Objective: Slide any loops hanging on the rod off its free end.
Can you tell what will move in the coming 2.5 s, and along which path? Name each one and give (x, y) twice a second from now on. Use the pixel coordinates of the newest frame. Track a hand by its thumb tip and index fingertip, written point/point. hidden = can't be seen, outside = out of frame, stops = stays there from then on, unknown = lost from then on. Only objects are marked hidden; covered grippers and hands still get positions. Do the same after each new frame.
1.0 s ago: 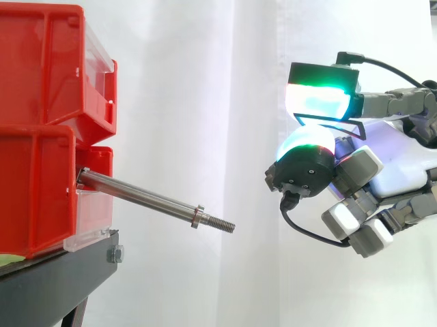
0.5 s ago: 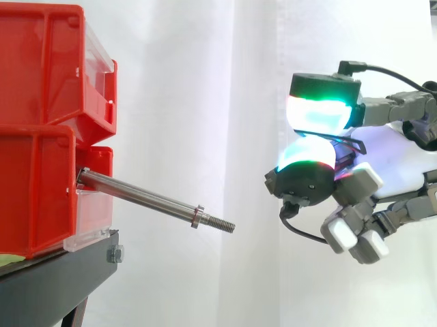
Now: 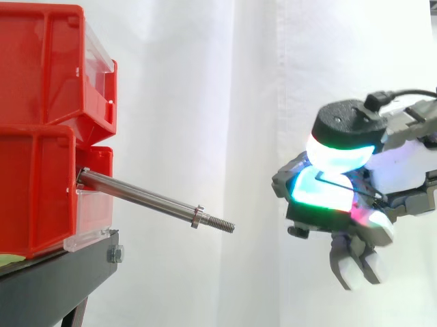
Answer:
black rectangular loop: (352, 186) (380, 245) (355, 185) stops
robot hand: (329, 169)/(324, 174) (356, 223)/(350, 228) (332, 172)/(330, 181) stops

